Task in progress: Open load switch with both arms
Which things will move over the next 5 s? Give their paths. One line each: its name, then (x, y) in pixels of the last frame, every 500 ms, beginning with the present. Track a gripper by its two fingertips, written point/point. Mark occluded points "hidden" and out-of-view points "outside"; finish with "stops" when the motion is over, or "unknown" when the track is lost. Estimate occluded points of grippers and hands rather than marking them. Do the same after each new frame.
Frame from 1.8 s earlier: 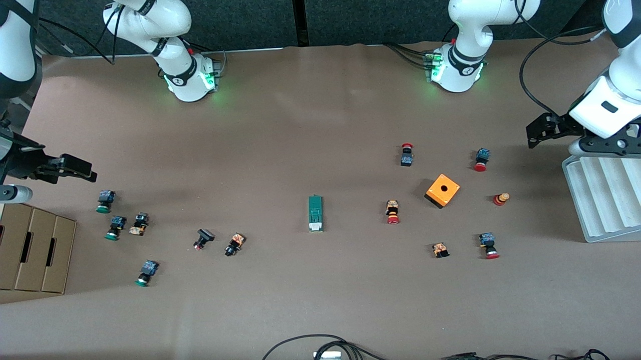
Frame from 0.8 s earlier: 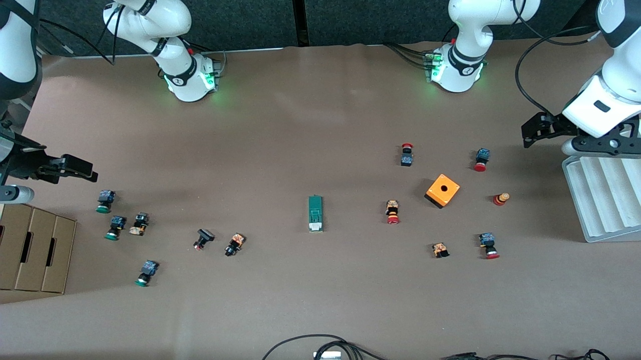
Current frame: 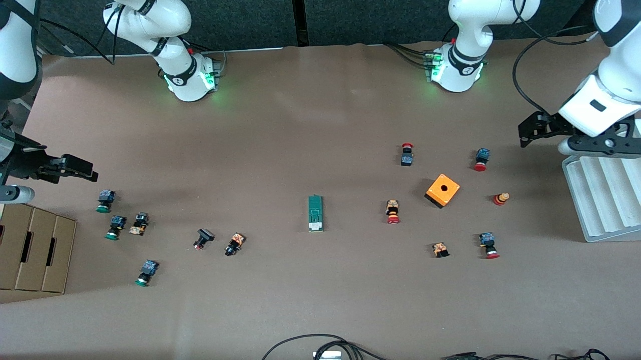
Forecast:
robot's left gripper: (524, 145)/(567, 147) (473, 155)/(514, 154) (391, 164)/(428, 159) (345, 172)/(378, 164) (321, 175)/(351, 165) (310, 184)/(338, 175) (306, 196)/(332, 192) (307, 200)/(332, 198) (304, 206)/(329, 203) stops
robot's right gripper: (60, 180)/(95, 179) (60, 180)/(95, 179) (62, 182)/(98, 180) (93, 192)/(128, 187) (138, 200)/(172, 191) (148, 199)/(180, 190) (151, 203)/(183, 193) (171, 214)/(199, 196) (196, 218)/(218, 193) (223, 228)/(236, 199) (247, 228)/(257, 198)

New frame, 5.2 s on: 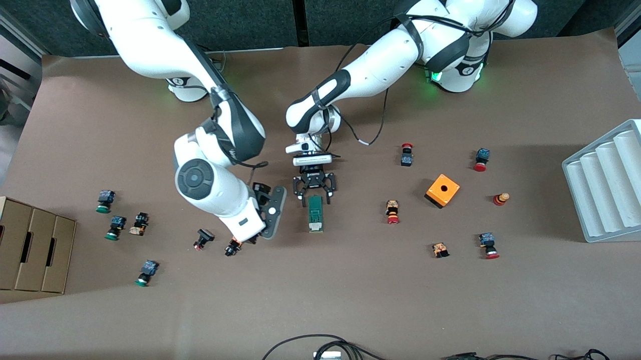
robot's right gripper: (261, 234)/(269, 204) (278, 239)/(285, 210) (295, 241)/(299, 213) (309, 241)/(312, 215) (310, 240)/(313, 214) (311, 239)/(314, 214) (311, 239)/(314, 214) (311, 240)/(315, 215) (311, 241)/(314, 215) (312, 239)/(315, 216) (316, 235)/(318, 217)

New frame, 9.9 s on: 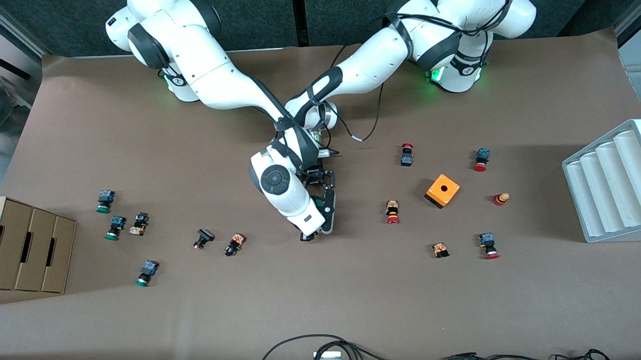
robot's right gripper: (315, 233)/(316, 223) (315, 233)/(316, 223) (314, 233)/(316, 223) (314, 232)/(316, 222) (314, 230)/(315, 219) (314, 229)/(315, 219) (314, 227)/(315, 216) (315, 222)/(316, 212) (315, 221)/(315, 211) stops

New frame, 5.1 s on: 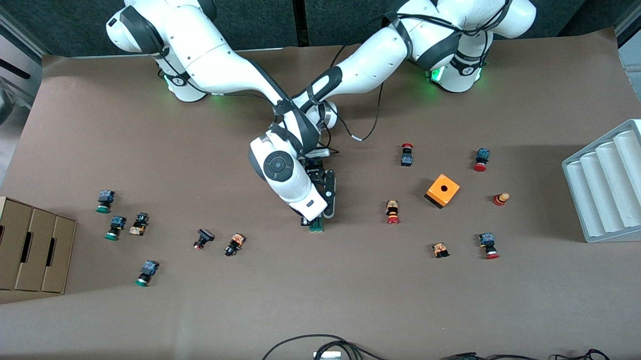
robot's right gripper: (313, 217)/(314, 207) (314, 216)/(315, 205) (314, 213)/(314, 203) (313, 214)/(314, 204) (312, 213)/(313, 203) (313, 210)/(313, 200) (312, 208)/(313, 198) stops

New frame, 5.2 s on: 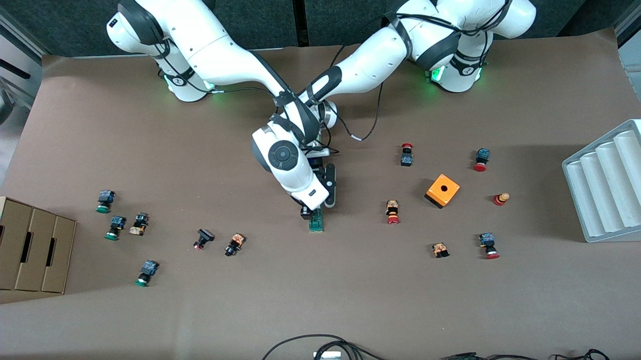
robot's left gripper: (307, 205)/(327, 202) (307, 204)/(327, 202) (305, 203)/(328, 200) (307, 202)/(331, 197) (305, 195)/(329, 188) (304, 189)/(328, 183) (305, 174)/(328, 172) (320, 169)/(344, 173) (350, 152)/(378, 163) (405, 144)/(442, 155) (485, 160)/(529, 163)
robot's right gripper: (311, 213)/(312, 192) (311, 211)/(314, 184) (297, 204)/(309, 176) (244, 215)/(265, 187) (185, 208)/(216, 187) (111, 200)/(143, 187) (66, 197)/(100, 189) (38, 204)/(77, 198) (49, 207)/(88, 200) (50, 206)/(88, 199) (40, 200)/(78, 194)

